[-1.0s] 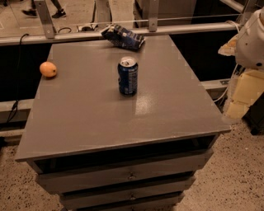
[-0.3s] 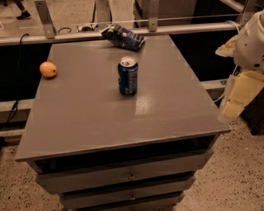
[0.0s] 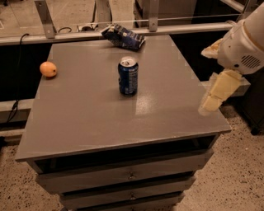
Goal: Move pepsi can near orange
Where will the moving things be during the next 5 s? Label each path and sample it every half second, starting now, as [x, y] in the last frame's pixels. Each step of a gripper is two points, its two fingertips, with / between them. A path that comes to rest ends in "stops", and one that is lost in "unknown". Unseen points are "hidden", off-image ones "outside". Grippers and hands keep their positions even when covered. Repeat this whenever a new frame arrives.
blue pepsi can: [128, 77] [128, 77] [128, 77] [128, 76] [126, 73] [131, 64] [129, 63] [118, 56] [102, 45] [88, 41] [79, 42]
robot gripper: [203, 113]/[202, 53] [170, 100]/[175, 50] [143, 92]/[153, 50] [123, 87]/[135, 54] [112, 77]/[123, 59] [118, 67]/[126, 49] [116, 66]/[125, 48] [105, 58]/[114, 41] [90, 46]/[99, 30] [76, 41]/[85, 27] [67, 43]/[76, 30]

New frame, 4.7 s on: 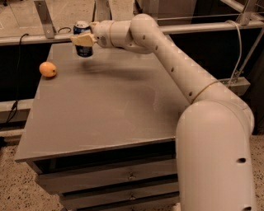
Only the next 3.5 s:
blue pepsi can: [83, 39] [77, 44] [71, 49] [68, 52] [66, 55] stops
robot gripper: [71, 40]/[81, 26] [65, 44]/[74, 31] [58, 49]/[67, 36] [56, 53]/[70, 37] [54, 58]/[73, 38] [61, 62]/[83, 37] [85, 63]/[106, 32] [101, 65]/[122, 28]

